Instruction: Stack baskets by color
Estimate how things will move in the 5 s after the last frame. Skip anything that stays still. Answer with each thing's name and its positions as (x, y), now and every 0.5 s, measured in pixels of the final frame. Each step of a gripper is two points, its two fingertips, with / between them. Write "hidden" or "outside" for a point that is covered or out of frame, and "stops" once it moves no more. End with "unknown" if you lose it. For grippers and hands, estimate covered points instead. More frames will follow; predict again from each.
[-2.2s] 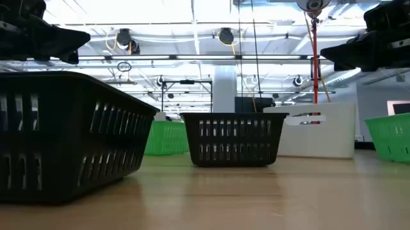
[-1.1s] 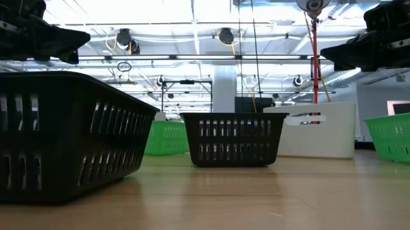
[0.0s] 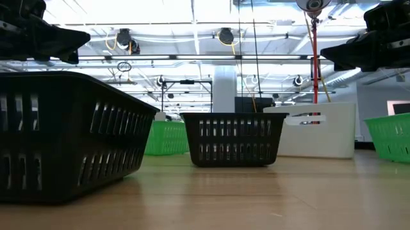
robot's left gripper: (89, 38)/(86, 37) (89, 38)/(86, 37) (89, 37)/(86, 36) (89, 37)/(86, 36) (90, 34)/(88, 33) outside outside outside outside outside (145, 3)/outside
robot's right gripper: (324, 52)/(324, 52) (324, 52)/(324, 52) (324, 52)/(324, 52) (324, 52)/(324, 52) (324, 52)/(324, 52) (324, 52)/(324, 52) (324, 52)/(324, 52) (324, 49)/(324, 49) (324, 9)/(324, 9) outside outside

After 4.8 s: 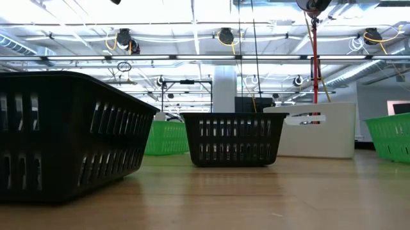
green slotted basket: (161, 137) (161, 137) (161, 137) (161, 137) (161, 137) (160, 137) (156, 137) (156, 137) (156, 137) (158, 136) (149, 106)
robot's left gripper: outside (150, 21)/(139, 14) (156, 46)/(145, 45) (158, 88)/(146, 93) (156, 125)/(142, 131) (141, 132)/(139, 133) (144, 127)/(131, 132) (167, 104)/(167, 104) (166, 125)/(171, 128) (168, 126)/(168, 126) (154, 94)/(153, 94)

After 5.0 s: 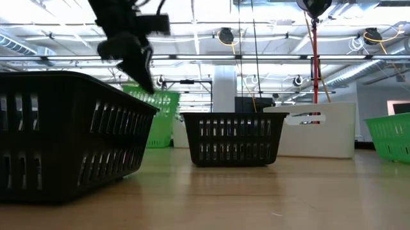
green slotted basket: (149, 106) (150, 99) (151, 93) (151, 99) (150, 110) (150, 120) (150, 129) (151, 133) stops
robot's left gripper: (154, 94)/(153, 94) (142, 53)/(142, 53) (146, 74)/(145, 74) (151, 92)/(151, 92) (149, 101)/(149, 101) (152, 112)/(151, 112) (150, 117)/(149, 120) (157, 85)/(157, 91) (159, 69)/(160, 69) (163, 56)/(162, 53) (164, 54)/(163, 51)
robot's right gripper: outside outside outside outside outside outside outside outside (277, 12)/(277, 12) (274, 57)/(274, 57) (301, 62)/(300, 67)

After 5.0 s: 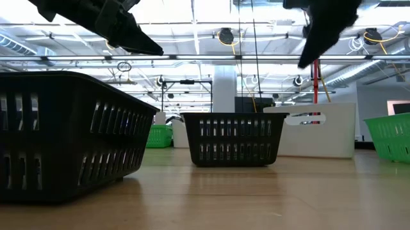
white plastic bin with handles: (309, 130) (309, 130) (309, 130) (294, 111) (275, 87) (257, 64) (254, 58) (255, 58) (255, 57) (246, 52) (231, 45)
robot's left gripper: (164, 54)/(163, 51) (164, 54)/(163, 51) (164, 54)/(163, 52) (164, 52)/(163, 50) (172, 29)/(170, 26) outside (232, 5)/(217, 10) (230, 34)/(217, 40) (226, 51)/(220, 54) (215, 59)/(215, 60) (216, 52)/(215, 52)
robot's right gripper: (301, 62)/(300, 67) (347, 73)/(341, 77) (340, 103)/(333, 105) (332, 105)/(331, 105) (324, 67)/(323, 67) (309, 56)/(309, 56) (324, 55)/(324, 55) (326, 56)/(326, 56) (325, 56)/(324, 56) (301, 46)/(291, 44) outside

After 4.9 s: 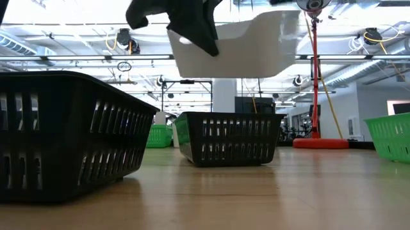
white plastic bin with handles: (236, 47) (213, 38) (202, 44) (203, 65) (204, 86) (204, 104) (204, 113) (205, 119) (205, 128) stops
robot's left gripper: (217, 53)/(217, 53) (213, 42)/(212, 42) (207, 47)/(207, 47) (208, 53)/(208, 53) (210, 83)/(210, 83) (209, 107)/(209, 107) (208, 111)/(208, 111) (209, 116)/(209, 116) (209, 112)/(210, 115) (201, 74)/(202, 73) (171, 55)/(166, 50)
robot's right gripper: outside/(272, 4) outside (324, 5)/(317, 14) (325, 12)/(318, 19) (325, 12)/(318, 19) (325, 13)/(319, 20) (325, 13)/(319, 20) (325, 13)/(319, 20) (325, 13)/(319, 20) (326, 13)/(319, 20) (329, 12)/(321, 21)

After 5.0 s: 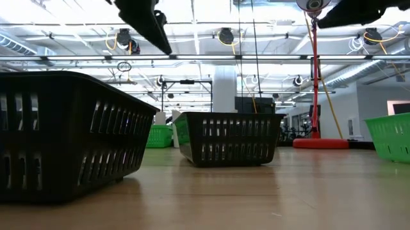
black slotted basket: (229, 139) (229, 139) (228, 139) (227, 139) (227, 139) (228, 138) (239, 113) (259, 55) (263, 50) (267, 54) (261, 66)
robot's left gripper: (171, 55)/(166, 50) (143, 55)/(134, 48) (143, 67)/(134, 61) (141, 81)/(132, 75) (144, 76)/(135, 69) (144, 76)/(134, 69) (144, 75)/(134, 69) (156, 79)/(149, 78) (157, 83)/(152, 82) (162, 87)/(160, 86) (162, 87)/(159, 86)
robot's right gripper: (329, 12)/(321, 21) (308, 23)/(300, 38) (270, 48)/(260, 61) (241, 101)/(234, 104) (243, 116)/(242, 116) (242, 120)/(240, 120) (256, 98)/(255, 98) (271, 24)/(270, 24) (273, 32)/(273, 32) (275, 37)/(275, 37) (268, 52)/(268, 52)

